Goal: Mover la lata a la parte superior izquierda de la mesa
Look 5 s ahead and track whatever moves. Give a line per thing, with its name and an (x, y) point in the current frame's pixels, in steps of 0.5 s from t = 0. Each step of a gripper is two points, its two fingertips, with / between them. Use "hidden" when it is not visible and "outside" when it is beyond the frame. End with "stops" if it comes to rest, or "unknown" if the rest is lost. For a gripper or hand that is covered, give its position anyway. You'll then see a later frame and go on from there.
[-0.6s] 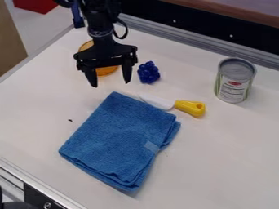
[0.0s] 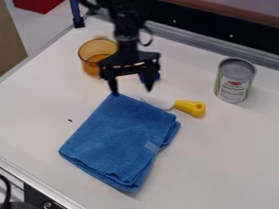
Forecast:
tin can: (235, 80) (235, 80) (235, 80) (235, 80) (224, 77) (210, 72) (196, 68) (182, 63) (167, 57) (153, 51) (141, 46)
black robot gripper: (115, 93)/(150, 90) (159, 96)/(190, 90) (203, 99)/(230, 90) (247, 102)/(271, 90) (241, 98)/(263, 85) (221, 91)/(243, 79) (201, 85)/(224, 73) (185, 79)/(207, 67) (170, 73)/(191, 61) (156, 67)/(176, 55) (148, 60)/(167, 46)

